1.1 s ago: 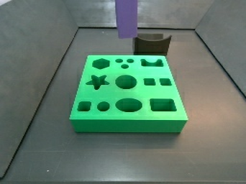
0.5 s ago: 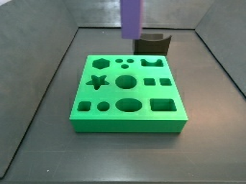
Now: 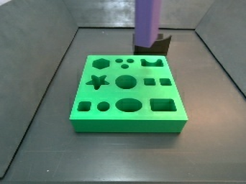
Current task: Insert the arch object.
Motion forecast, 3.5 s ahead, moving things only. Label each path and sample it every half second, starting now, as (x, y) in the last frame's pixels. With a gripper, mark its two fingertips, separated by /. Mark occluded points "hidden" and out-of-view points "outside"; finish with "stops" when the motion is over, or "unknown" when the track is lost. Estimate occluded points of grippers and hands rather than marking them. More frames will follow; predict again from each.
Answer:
purple arch block: (147, 22) (156, 26) (156, 29) (157, 32) (157, 35) (157, 34) (157, 35) (157, 42)
robot gripper: outside (162, 2)/(146, 0) (158, 11)/(147, 7) (155, 19)/(148, 13) (152, 26)/(148, 18) (151, 26)/(149, 19) (150, 27)/(149, 20) (149, 34)/(149, 27)

